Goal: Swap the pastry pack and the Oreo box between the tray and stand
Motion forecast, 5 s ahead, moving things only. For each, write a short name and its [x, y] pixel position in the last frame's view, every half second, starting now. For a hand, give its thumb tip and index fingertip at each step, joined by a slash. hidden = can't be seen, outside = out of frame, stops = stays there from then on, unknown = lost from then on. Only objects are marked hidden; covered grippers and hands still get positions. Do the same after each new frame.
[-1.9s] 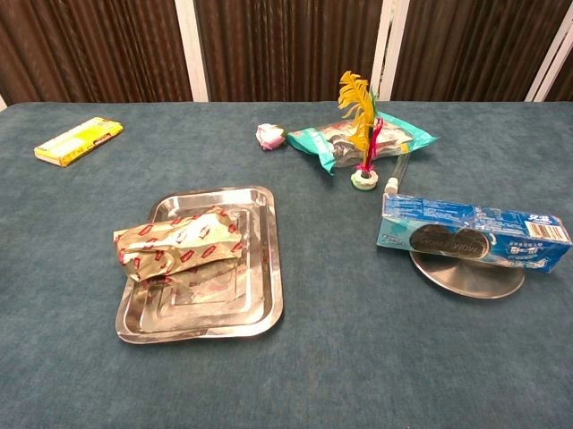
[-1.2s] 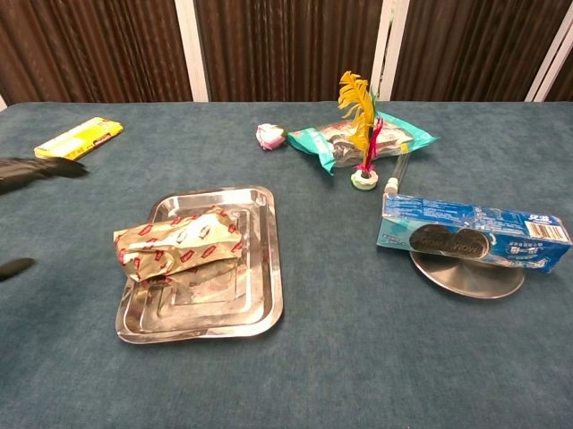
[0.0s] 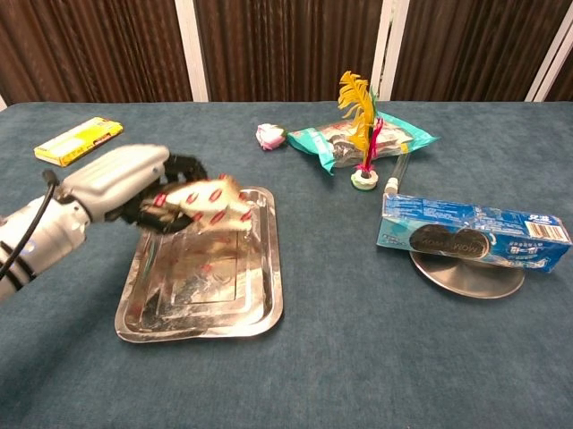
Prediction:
gold pastry pack with red logos: [195, 206] [283, 147] [340, 178] [342, 192] [334, 194] stops
blue Oreo box: [473, 232] [473, 232] [473, 232] [473, 232] [473, 232] [473, 232] [472, 237] [467, 232] [408, 271] [365, 293] [358, 296]
left robot hand: [191, 220]/[206, 181] [281, 160]/[293, 122] [342, 186]/[352, 155] [339, 199]/[358, 145] [292, 207]/[319, 141] [137, 181]/[168, 100] [37, 164]/[64, 76] [6, 165]/[32, 74] [0, 164]/[11, 69] outside outside
right robot hand: outside outside outside outside outside [571, 210]/[528, 139] [492, 256]/[467, 193] [458, 258]/[441, 199] [403, 298]/[382, 235] [442, 312]/[381, 211] [402, 247]/[350, 154]

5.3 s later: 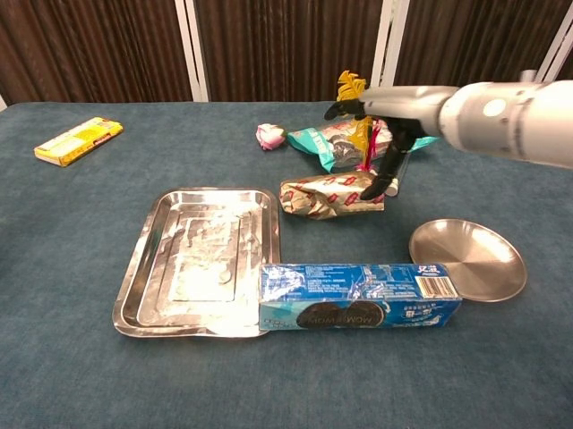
gold pastry pack with red logos: [332, 194] [331, 193] [331, 183] [405, 176] [477, 209] [452, 232] stops
blue Oreo box: [358, 296] [358, 296] [358, 296] [358, 296] [358, 296] [358, 296] [358, 296] [361, 293] [370, 276] [313, 232] [206, 209]
left robot hand: outside outside outside outside [21, 200]/[58, 107] [64, 255]/[118, 159] [198, 310]/[256, 216] [296, 325]/[343, 241] [330, 309]/[364, 239] [279, 262]/[304, 204] [182, 232]/[208, 172]
right robot hand: [362, 198]/[325, 117] [317, 216]/[294, 152] [314, 202]/[304, 155] [376, 198]/[366, 144] [458, 230]/[432, 163] [458, 252]/[411, 167] outside outside outside outside outside

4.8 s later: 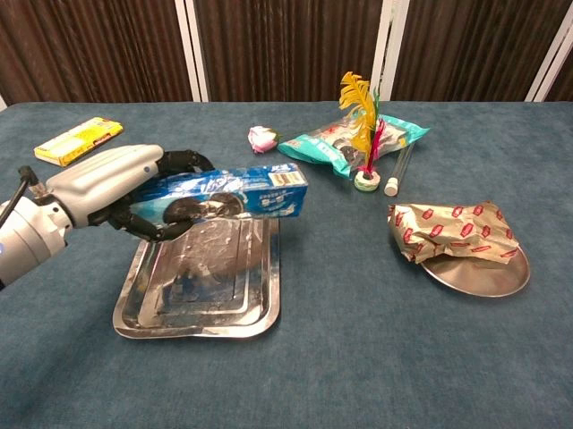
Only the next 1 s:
blue Oreo box: [215, 198] [193, 226] [193, 226]
left robot hand: [191, 223]/[214, 172] [170, 244]/[199, 172] [0, 192]/[6, 109]

